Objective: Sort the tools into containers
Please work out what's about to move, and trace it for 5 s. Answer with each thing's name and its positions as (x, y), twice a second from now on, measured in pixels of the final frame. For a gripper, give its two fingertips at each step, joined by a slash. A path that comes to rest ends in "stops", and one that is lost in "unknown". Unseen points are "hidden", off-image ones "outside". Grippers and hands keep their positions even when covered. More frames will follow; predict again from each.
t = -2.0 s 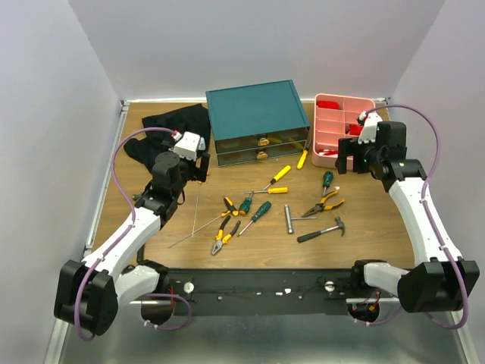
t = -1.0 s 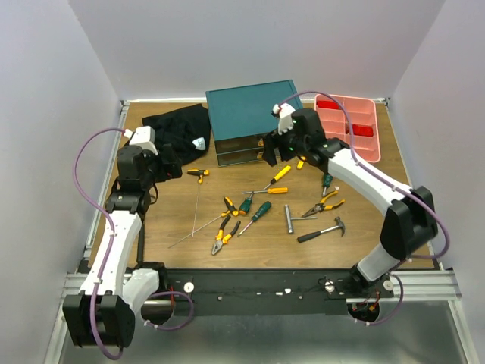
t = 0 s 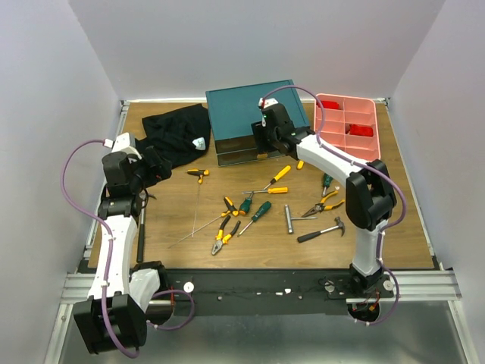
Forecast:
clear plastic drawer: (261, 140) (261, 140) (271, 156) (274, 162) stops
silver T-shaped socket wrench: (293, 219) (293, 219) (293, 219) (293, 219) (293, 219) (293, 219) (293, 219) (294, 220) (277, 169) (266, 148) (265, 159)
robot's left gripper: (147, 171)/(169, 163) (148, 171)/(170, 164) (157, 178)/(179, 174) (165, 181)/(186, 179) (165, 178)/(187, 178) (164, 179)/(186, 179) (159, 180)/(181, 179) stops
robot's right gripper: (258, 146)/(273, 142) (261, 147)/(269, 144) (275, 171)/(283, 167) (276, 187)/(292, 178) (299, 223)/(307, 206) (299, 230)/(299, 219) (294, 221)/(293, 215) (294, 220)/(294, 220) (277, 165)/(277, 165) (267, 146)/(267, 146) (269, 160)/(268, 142)

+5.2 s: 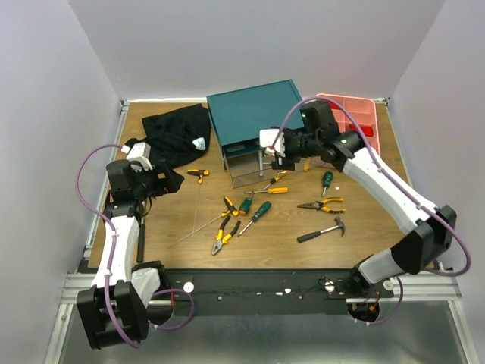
long green screwdriver: (258, 215) (258, 215) (258, 215) (255, 208) (253, 182) (255, 149) hidden (263, 149) stops
yellow-black T-handle hex key: (220, 215) (220, 215) (220, 215) (220, 215) (220, 215) (220, 215) (220, 215) (220, 215) (223, 212) (227, 211) (230, 208)
robot's left gripper: (162, 179)/(182, 176) (161, 178)/(182, 176) (159, 178)/(180, 177) (158, 179)/(179, 177) (168, 173)/(188, 172) (170, 170)/(189, 169) (169, 170)/(189, 169) (162, 170)/(184, 170) (161, 174)/(182, 175) stops
robot's right gripper: (269, 165)/(267, 145) (264, 223)/(253, 211) (263, 219)/(254, 209) (264, 216)/(264, 216) (263, 179)/(263, 178) (276, 150)/(273, 139) (254, 182)/(245, 164) (245, 224)/(232, 214) (244, 212)/(233, 203) (252, 208)/(241, 199) (249, 207)/(243, 202)

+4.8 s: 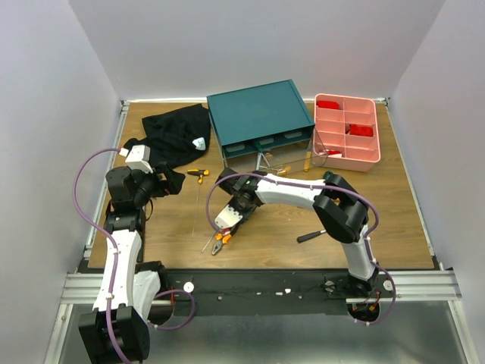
long green screwdriver: (261, 150) hidden hidden (271, 146) stops
stubby green screwdriver with orange cap: hidden hidden hidden (289, 161) (289, 161) (289, 161) (289, 161) (289, 161) (287, 160) (271, 157) (269, 157)
stubby green screwdriver: (327, 181) (327, 181) (327, 181) (327, 181) (327, 181) (327, 181) (331, 187) (319, 157) (305, 129) (293, 146) (293, 144)
robot's left gripper: (162, 175)/(183, 174) (165, 172)/(185, 170) (169, 159)/(189, 158) (174, 147)/(195, 150) (165, 147)/(187, 144) (162, 150)/(185, 148) (164, 150)/(185, 147) (166, 146)/(187, 142) (169, 144)/(190, 140) stops
robot's right gripper: (251, 203)/(244, 198) (229, 191)/(223, 183) (260, 159)/(257, 141) (323, 161)/(343, 154) (331, 180)/(346, 184) (325, 175)/(337, 180) (329, 181)/(336, 184) (339, 132)/(346, 134) (303, 117)/(310, 118) (329, 118)/(338, 119) (358, 151)/(358, 151)

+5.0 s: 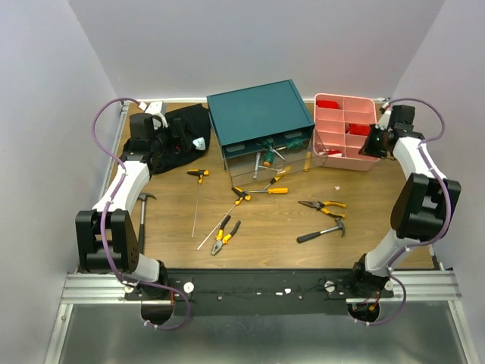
teal drawer cabinet: (260, 123) (260, 123) (260, 123) (260, 123) (260, 123) (257, 115) (255, 106) stops
clear plastic drawer: (274, 162) (274, 162) (274, 162) (274, 162) (274, 162) (263, 154) (251, 146) stops
silver T-shaped socket wrench: (262, 165) (262, 165) (262, 165) (262, 165) (262, 165) (250, 157) (236, 147) stops
long green screwdriver: (271, 146) (271, 146) (271, 146) (271, 146) (271, 146) (262, 140) (253, 133) stops
stubby green screwdriver with orange cap: (269, 157) (275, 157) (275, 157) (275, 157) (275, 157) (262, 149) (248, 141) (251, 143) stops
stubby green screwdriver: (293, 144) (293, 144) (293, 144) (293, 144) (293, 144) (285, 141) (275, 137) stops
yellow screwdriver: (308, 158) (308, 158) (308, 158) (308, 158) (308, 158) (308, 158) (308, 158) (311, 158) (308, 148) (279, 121) (241, 153)
robot's left gripper: (169, 143)/(191, 141) (169, 144)/(191, 142) (179, 137)/(200, 138) (235, 133)/(235, 133) (238, 146)/(238, 146) (222, 133)/(222, 133) (214, 114)/(223, 116) (204, 103)/(215, 106) (198, 101)/(211, 104) (196, 102)/(210, 105) (191, 113)/(208, 116)
robot's right gripper: (360, 152)/(360, 152) (386, 147)/(386, 147) (375, 132)/(378, 132) (352, 146)/(354, 147) (344, 158)/(346, 159) (321, 169)/(324, 169) (299, 161)/(312, 162) (302, 162)/(310, 163) (318, 147)/(318, 147) (281, 124)/(281, 124) (270, 142)/(274, 131)

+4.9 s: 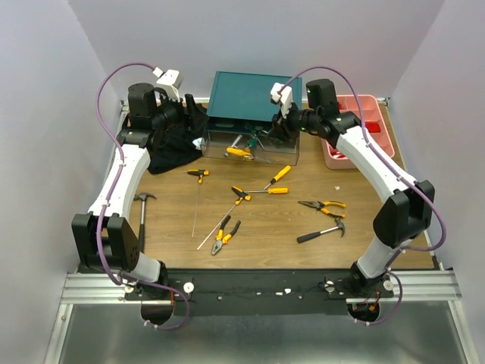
yellow screwdriver: (273, 190) (273, 190) (273, 190) (273, 190) (269, 190) (249, 128) (257, 124) stops
robot's left gripper: (193, 112)/(207, 116) (187, 113)/(205, 117) (182, 127)/(200, 130) (178, 129)/(197, 132) (179, 127)/(197, 130) (179, 120)/(197, 122) (179, 112)/(197, 114) (155, 129)/(178, 132) (147, 147)/(171, 150) stops
robot's right gripper: (268, 135)/(272, 127) (275, 194)/(271, 181) (275, 198)/(271, 188) (279, 197)/(277, 191) (282, 194)/(282, 194) (262, 135)/(262, 129) (266, 164)/(264, 146) (266, 196)/(257, 186) (270, 197)/(265, 190) (270, 186)/(265, 179) (268, 187)/(267, 184)

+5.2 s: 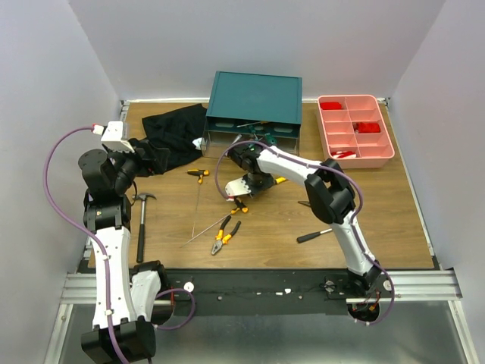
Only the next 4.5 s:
yellow screwdriver with black collar: (273, 183) hidden hidden (270, 147) (268, 155) stops
yellow-black T-handle hex key: (198, 187) (198, 187) (198, 187) (198, 187) (198, 187) (198, 187) (197, 186) (185, 178) (186, 146) (225, 113)
robot's left gripper: (145, 148)/(167, 149) (153, 147)/(173, 146) (164, 134)/(183, 134) (164, 141)/(184, 144) (186, 184)/(202, 187) (186, 176)/(199, 175) (191, 177)/(202, 177) (194, 179)/(194, 179) (178, 129)/(178, 129) (221, 98)/(221, 98)
robot's right gripper: (268, 187)/(268, 187) (243, 160)/(243, 160) (248, 143)/(248, 143) (260, 132)/(261, 124) (266, 136)/(274, 117) (274, 136)/(284, 118) (276, 133)/(286, 115) (276, 131)/(287, 113) (278, 127)/(290, 110) (285, 125)/(298, 109)

